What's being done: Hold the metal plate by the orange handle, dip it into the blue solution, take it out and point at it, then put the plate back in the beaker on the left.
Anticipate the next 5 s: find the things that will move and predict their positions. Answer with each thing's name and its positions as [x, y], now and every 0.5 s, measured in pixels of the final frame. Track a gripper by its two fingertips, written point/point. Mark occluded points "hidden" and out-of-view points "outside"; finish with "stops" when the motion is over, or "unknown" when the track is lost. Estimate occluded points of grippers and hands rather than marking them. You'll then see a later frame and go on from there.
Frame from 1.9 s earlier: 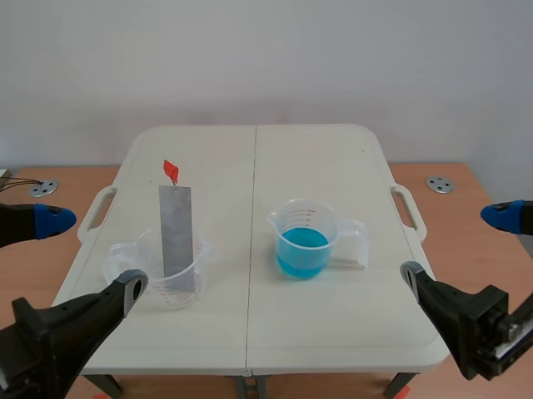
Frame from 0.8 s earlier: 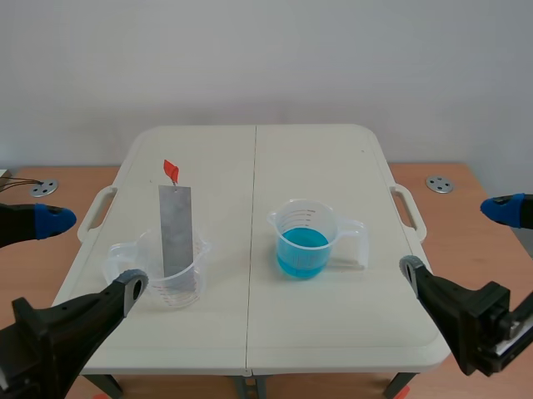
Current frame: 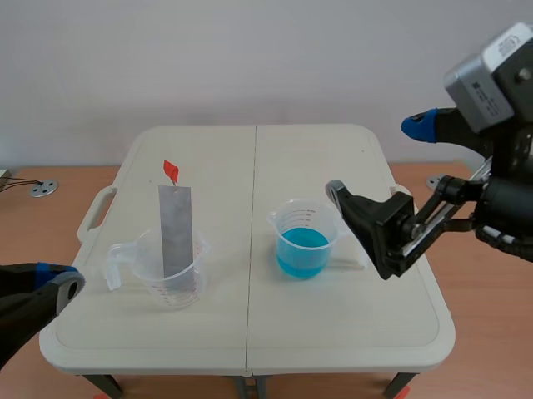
grey metal plate with orange handle: [177, 234] [177, 234] [177, 234] [177, 234] [177, 234] [177, 234] [177, 234] [175, 234] [170, 234] [167, 237] [161, 201]
robot's left gripper: [75, 279]/[75, 279] outside outside outside outside outside outside outside outside outside outside
robot's right gripper: [343, 184]/[414, 131] [281, 179]/[346, 129] [236, 183]/[295, 143] [200, 192]/[254, 152] [160, 193]/[214, 149] [146, 185]/[197, 145] [156, 177]/[189, 151] [171, 169]/[178, 164] [154, 169]/[155, 168] [152, 179]/[153, 177] [144, 136]/[145, 134]

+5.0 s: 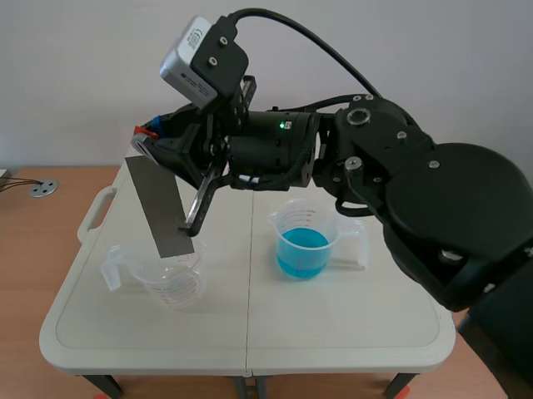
grey metal plate with orange handle: [161, 201] [168, 160] [220, 111] [286, 109] [321, 133] [327, 139] stops
robot's left gripper: outside outside outside outside outside [96, 145]/[96, 145] [171, 157]/[171, 157] [226, 185]/[226, 185] [262, 179]/[262, 179] [286, 181]/[286, 181] [283, 183]/[283, 183]
robot's right gripper: [144, 136]/[145, 134] [148, 86]/[149, 84] [215, 21]/[216, 19] [293, 24]/[295, 22] [335, 52]/[337, 50] [346, 59]/[348, 57] stops

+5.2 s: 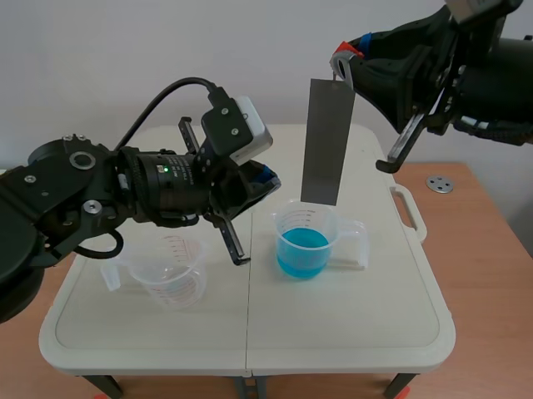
grey metal plate with orange handle: [327, 136] [327, 136] [327, 136] [323, 138] [314, 155] [307, 179] [305, 207] [304, 213] stops
robot's left gripper: [271, 183]/[271, 183] [181, 178]/[181, 178] [76, 186]/[76, 186] outside outside outside outside stops
robot's right gripper: [346, 55]/[347, 53] [346, 54]/[347, 52] [345, 55]/[346, 53] [335, 60]/[337, 58] [326, 82]/[327, 80] [315, 116]/[316, 114] [312, 156]/[313, 155] [310, 168]/[311, 167] stops

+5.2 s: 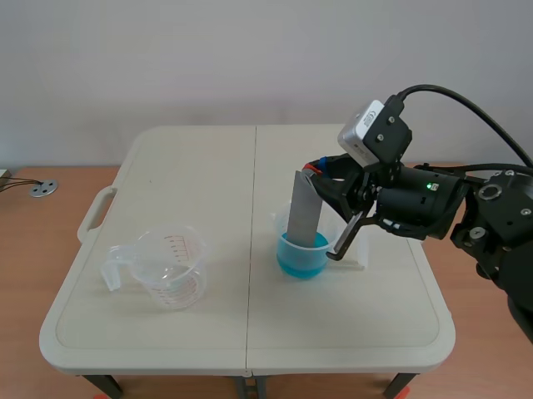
grey metal plate with orange handle: [306, 213] [305, 213] [304, 209] [305, 192] [305, 171] [318, 138] [314, 126] [313, 126] [316, 125] stops
robot's left gripper: outside outside outside outside outside outside [37, 192]/[37, 192] [122, 187]/[122, 187] [179, 187]/[179, 187] [217, 175]/[217, 175] [254, 182]/[254, 182]
robot's right gripper: [310, 171]/[311, 170] [310, 171]/[311, 170] [308, 168]/[309, 167] [311, 137]/[312, 135] [317, 112]/[318, 110] [333, 71]/[335, 69] [334, 51]/[335, 49] stops

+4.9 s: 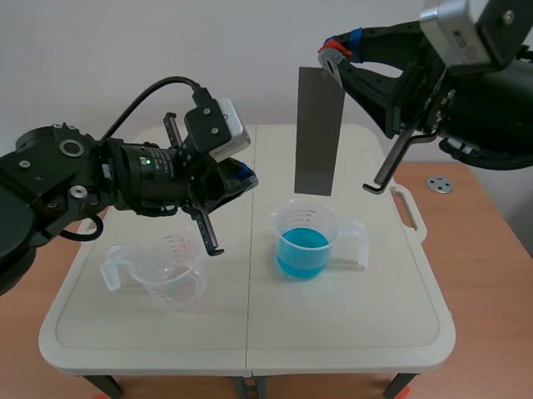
grey metal plate with orange handle: [319, 126] [316, 126] [316, 126] [315, 125] [315, 121] [259, 125] [203, 128] [163, 131] [133, 132] [140, 160] [144, 188]
robot's left gripper: [250, 181]/[250, 181] [259, 181]/[259, 181] [251, 176]/[251, 176] [172, 199]/[172, 199] [79, 187]/[79, 187] outside outside outside outside outside outside
robot's right gripper: [334, 48]/[335, 46] [334, 48]/[335, 46] [334, 48]/[335, 46] [334, 49]/[335, 46] [332, 41]/[334, 38] [297, 29]/[299, 26] [209, 23]/[210, 20] [126, 45]/[127, 41] [88, 54]/[89, 51] [107, 87]/[108, 84] [122, 115]/[124, 112]

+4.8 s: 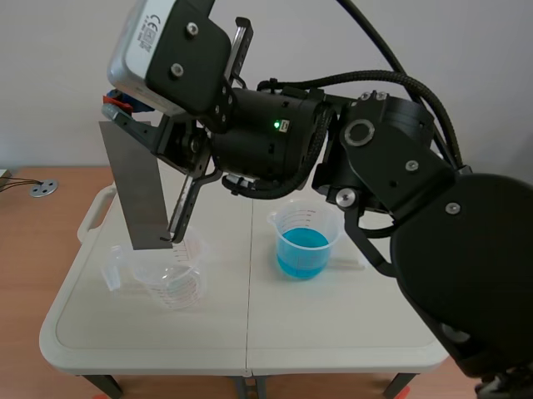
grey metal plate with orange handle: [139, 180] [152, 201] [162, 213] [162, 222] [161, 231] [160, 238] [166, 236] [172, 232] stops
robot's left gripper: outside outside outside outside outside outside outside outside outside outside/[46, 254] [47, 153]/[106, 211]
robot's right gripper: [116, 101]/[117, 98] [130, 135]/[131, 133] [148, 156]/[150, 154] [156, 169]/[157, 166] [153, 189]/[155, 187] [148, 193]/[149, 191] [142, 203]/[156, 183] [130, 199]/[178, 150] [161, 139]/[222, 90] [315, 165]/[374, 124] [405, 211]/[468, 169]

